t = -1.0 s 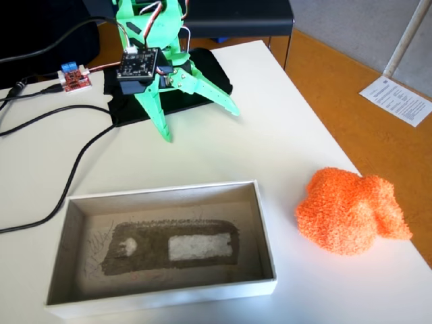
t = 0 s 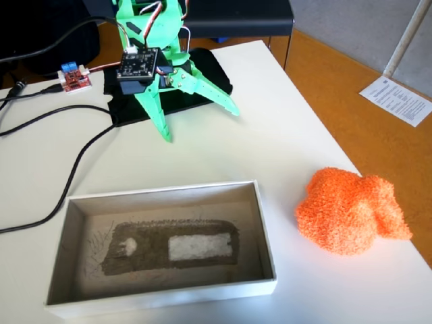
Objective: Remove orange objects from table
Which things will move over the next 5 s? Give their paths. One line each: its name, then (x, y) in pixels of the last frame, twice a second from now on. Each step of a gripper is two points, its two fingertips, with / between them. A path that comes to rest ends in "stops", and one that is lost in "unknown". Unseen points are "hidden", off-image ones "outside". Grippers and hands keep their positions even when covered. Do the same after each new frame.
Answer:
orange fuzzy sock: (351, 211) (351, 211) (351, 211) (351, 211) (351, 211) (351, 211) (351, 211) (354, 236) (382, 223) (362, 141) (89, 215)
green gripper: (169, 142)/(238, 115) (169, 142)/(238, 115) (169, 142)/(238, 115) (169, 142)/(238, 115) (238, 184)/(304, 131) (307, 225)/(369, 148) (327, 250)/(382, 165) (317, 269)/(346, 215) (353, 243)/(369, 216) (344, 172)/(364, 149) (58, 217)/(97, 217)

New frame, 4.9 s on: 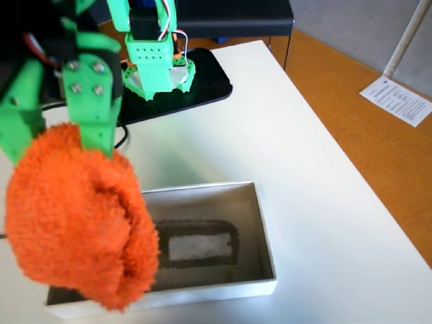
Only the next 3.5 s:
orange fuzzy sock: (81, 217) (120, 208) (139, 194) (173, 180) (213, 169) hidden hidden hidden
green gripper: (51, 219)/(91, 219) (86, 206)/(120, 206) (103, 193)/(137, 192) (131, 180)/(164, 178) (157, 169)/(192, 164) outside outside (160, 157)/(235, 119)

